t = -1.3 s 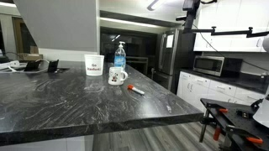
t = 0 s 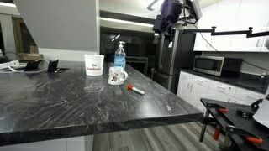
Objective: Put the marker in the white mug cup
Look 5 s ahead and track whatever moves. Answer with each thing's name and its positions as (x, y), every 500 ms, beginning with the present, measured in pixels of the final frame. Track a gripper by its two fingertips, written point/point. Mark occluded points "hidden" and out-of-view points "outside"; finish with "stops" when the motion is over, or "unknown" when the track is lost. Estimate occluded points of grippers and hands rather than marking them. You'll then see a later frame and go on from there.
marker with red cap: (136, 89) (136, 89) (136, 89) (136, 89) (136, 89) (134, 79) (132, 68) (130, 57) (124, 57) (120, 59) (120, 61)
gripper: (164, 50)/(156, 44) (155, 66)/(145, 64) (154, 78)/(143, 79) (155, 86)/(145, 89) (150, 87)/(140, 90) (145, 92)/(140, 94) (139, 85)/(136, 85) (136, 59)/(133, 57) (134, 61)/(130, 59) (122, 59)/(119, 57) (121, 62)/(117, 60)

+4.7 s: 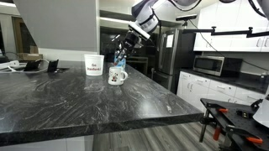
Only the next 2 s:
gripper: (121, 60)/(117, 58) (121, 62)/(117, 60) (122, 61)/(114, 56) (126, 48)/(112, 41) (134, 32)/(122, 27)

